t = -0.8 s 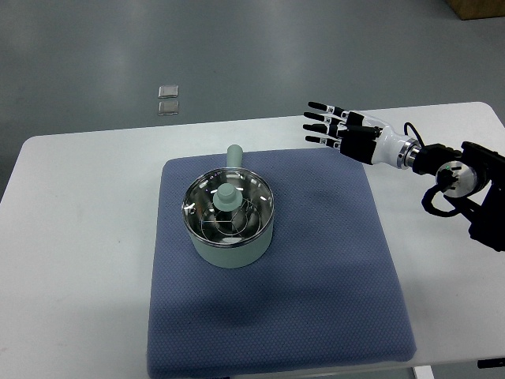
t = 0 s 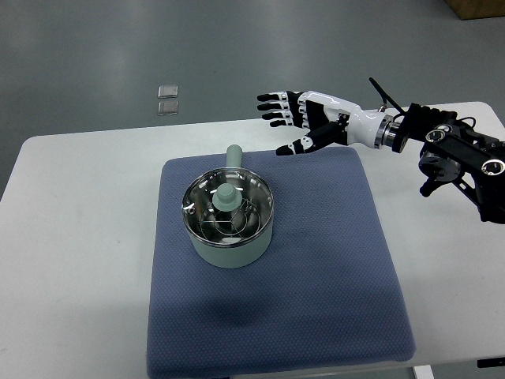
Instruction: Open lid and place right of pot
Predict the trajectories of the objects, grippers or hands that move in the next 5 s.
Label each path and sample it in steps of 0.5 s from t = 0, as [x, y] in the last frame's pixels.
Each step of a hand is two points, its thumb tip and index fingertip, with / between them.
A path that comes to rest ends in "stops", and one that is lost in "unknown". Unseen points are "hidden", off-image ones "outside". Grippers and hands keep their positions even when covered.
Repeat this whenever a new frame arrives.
glass lid with green knob: [228, 207] [228, 207] [228, 207] [228, 207] [228, 207] [228, 207] [228, 207] [227, 208] [227, 208] [232, 198] [263, 178]
white and black robot hand: [277, 152]/[271, 124] [266, 183]/[217, 155] [254, 204]/[189, 185] [250, 197]/[186, 173] [248, 202]/[190, 183] [241, 198]/[201, 188] [237, 195]/[208, 191] [236, 197]/[209, 193] [234, 198]/[211, 196] [240, 187]/[218, 185] [272, 166]/[249, 163]

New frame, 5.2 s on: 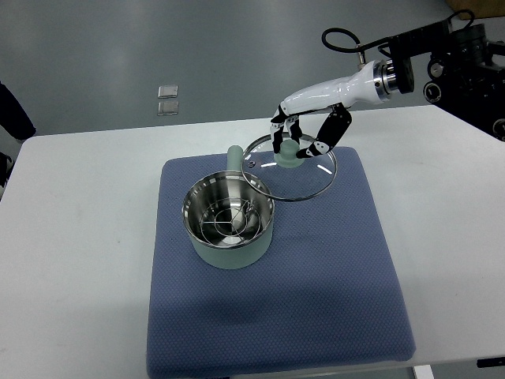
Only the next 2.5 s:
glass lid with green knob: [289, 167] [331, 182] [336, 210] [331, 219] stops
white and black robot hand: [298, 155]/[276, 151] [341, 171]/[321, 166] [346, 200]/[327, 195] [338, 188]/[308, 150] [321, 157]/[301, 123] [302, 122]/[301, 110]

